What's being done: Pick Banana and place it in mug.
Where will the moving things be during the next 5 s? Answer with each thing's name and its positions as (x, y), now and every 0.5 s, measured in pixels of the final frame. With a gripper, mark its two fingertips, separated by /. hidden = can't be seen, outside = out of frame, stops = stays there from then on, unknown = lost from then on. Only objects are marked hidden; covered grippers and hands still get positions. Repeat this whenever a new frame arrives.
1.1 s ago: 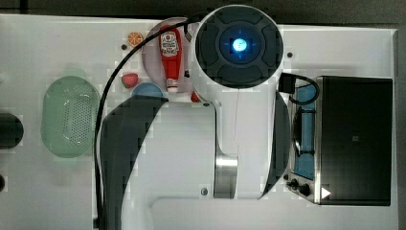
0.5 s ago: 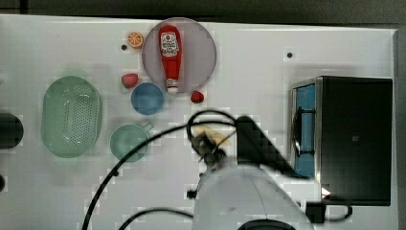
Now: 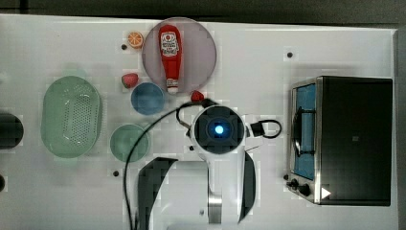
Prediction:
yellow peeled toy banana: hidden hidden (211, 136) (211, 136) hidden hidden (197, 137) (158, 151) (121, 151) (133, 145) (133, 142)
gripper: (231, 156)/(201, 139) (228, 152)/(201, 145) (229, 142)/(204, 138) (223, 141)/(203, 139) (220, 142)/(209, 140) (229, 150)/(216, 147) (219, 137)/(200, 134) (155, 154)/(139, 149) (114, 156)/(100, 148) (128, 149)/(116, 142) (134, 144)/(111, 130)

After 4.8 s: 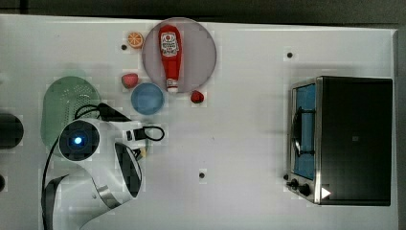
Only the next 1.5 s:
gripper: (131, 147)/(116, 137) (135, 146)/(110, 129) (154, 142)/(129, 120) (232, 157)/(210, 116)

